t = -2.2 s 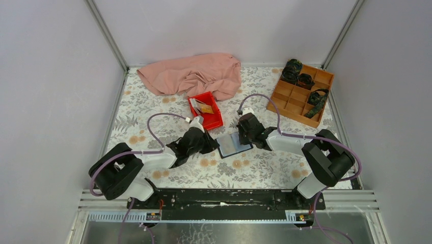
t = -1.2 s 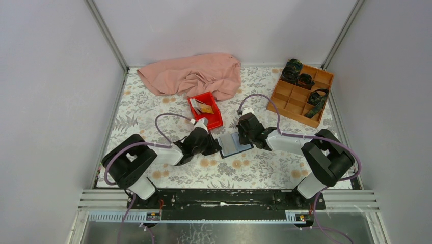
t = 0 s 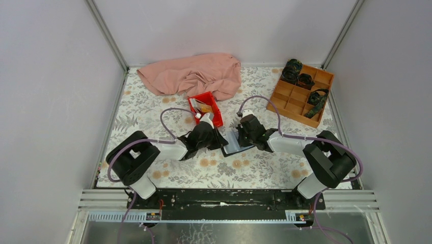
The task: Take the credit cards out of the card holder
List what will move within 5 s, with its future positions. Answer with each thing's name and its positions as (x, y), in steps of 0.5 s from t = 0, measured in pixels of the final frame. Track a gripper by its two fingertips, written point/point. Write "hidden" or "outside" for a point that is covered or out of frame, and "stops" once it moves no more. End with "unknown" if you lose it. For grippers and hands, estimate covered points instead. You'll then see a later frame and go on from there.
robot's left gripper: (228, 142)/(228, 142) (229, 139)/(229, 139) (224, 149)/(224, 149) (226, 149)/(226, 149) (227, 148)/(227, 148) (228, 147)/(228, 147) (228, 147)/(228, 147) (229, 148)/(229, 148) (230, 147)/(230, 147) (234, 142)/(234, 142) (236, 139)/(236, 139)
robot's right gripper: (239, 141)/(239, 141) (239, 141)/(239, 141) (239, 141)/(239, 141) (239, 141)/(239, 141) (240, 142)/(240, 142) (244, 141)/(248, 140) (242, 142)/(242, 142) (241, 142)/(241, 142) (240, 142)/(240, 142) (239, 143)/(239, 143) (242, 143)/(243, 143)

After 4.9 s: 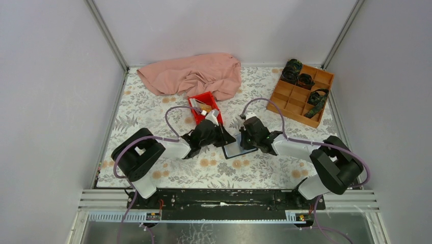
robot's left gripper: (236, 139)/(236, 139) (235, 139)/(235, 139) (225, 145)/(225, 145) (224, 145)/(224, 145) (223, 146)/(223, 146) (222, 148)/(225, 147) (225, 147)/(227, 146) (226, 142)/(228, 141) (227, 144)/(229, 143) (228, 143)/(230, 143) (231, 143)/(233, 142)

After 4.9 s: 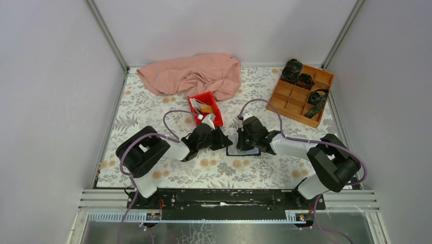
robot's left gripper: (230, 143)/(232, 142) (235, 144)/(236, 143) (239, 145)/(239, 145) (231, 142)/(237, 141) (228, 145)/(233, 145) stops

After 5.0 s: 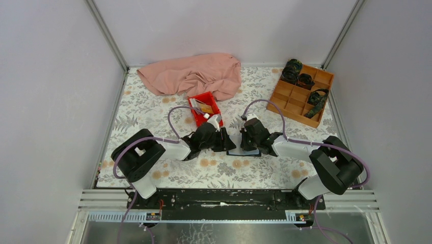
robot's left gripper: (230, 147)/(236, 146) (229, 148)/(234, 147) (232, 147)/(238, 147) (239, 147)/(239, 147) (241, 147)/(241, 147) (234, 139)/(234, 139) (227, 144)/(227, 144) (233, 148)/(236, 149) (233, 147)/(240, 149) (242, 150)/(248, 152) (221, 138)/(227, 139)
robot's right gripper: (242, 145)/(242, 145) (241, 145)/(241, 145) (241, 145)/(241, 145) (242, 145)/(242, 145) (245, 145)/(245, 145) (244, 140)/(252, 139) (247, 143)/(248, 143) (250, 140)/(257, 140) (262, 133)/(275, 136) (268, 132)/(280, 136) (258, 141)/(258, 141)

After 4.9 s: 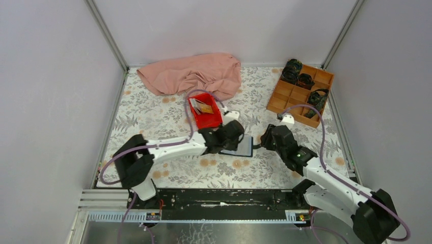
robot's left gripper: (229, 142)/(235, 143) (220, 147)/(223, 147) (223, 147)/(225, 147) (223, 147)/(225, 147) (223, 147)/(225, 148) (223, 148)/(225, 148) (223, 148)/(225, 148) (223, 148)/(225, 148) (223, 148)/(225, 148) (223, 148)/(224, 148) (220, 150)/(222, 150)
robot's right gripper: (262, 137)/(267, 138) (250, 144)/(250, 144) (249, 144)/(249, 144) (249, 144)/(251, 144) (248, 146)/(251, 146) (248, 146)/(250, 146) (247, 145)/(250, 145) (245, 146)/(249, 146) (240, 145)/(244, 145) (233, 143)/(238, 143) (230, 143)/(234, 142)

